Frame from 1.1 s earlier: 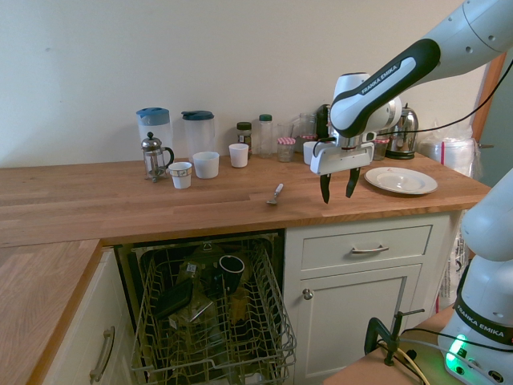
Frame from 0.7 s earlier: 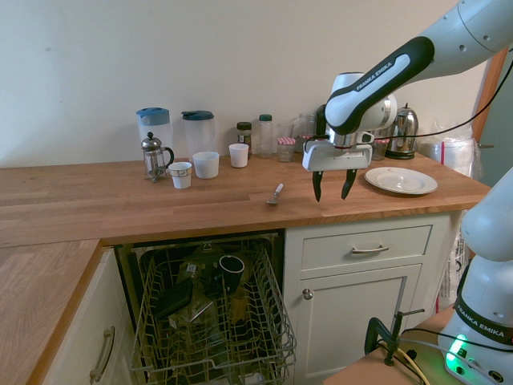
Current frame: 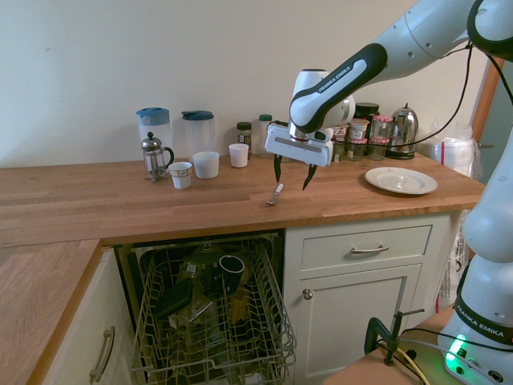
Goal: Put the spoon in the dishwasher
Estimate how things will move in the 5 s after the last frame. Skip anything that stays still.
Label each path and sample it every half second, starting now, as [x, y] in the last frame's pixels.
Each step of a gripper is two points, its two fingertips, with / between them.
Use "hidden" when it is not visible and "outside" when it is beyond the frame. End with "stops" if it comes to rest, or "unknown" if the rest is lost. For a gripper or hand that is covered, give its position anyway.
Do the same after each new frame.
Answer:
metal spoon with white handle: [275, 194] [275, 194] [275, 194] [275, 194] [275, 194] [274, 194] [268, 184] [260, 175] [241, 220] [251, 293] [249, 312]
robot gripper with black fingers: [278, 183]/[303, 190] [267, 188]/[289, 195] [262, 192]/[284, 198] [262, 194]/[282, 199] [262, 195]/[280, 200] [266, 197]/[276, 199] [263, 188]/[269, 190] [257, 181]/[261, 182] [239, 227]/[244, 226] [248, 299]/[253, 299] [246, 319]/[251, 317]

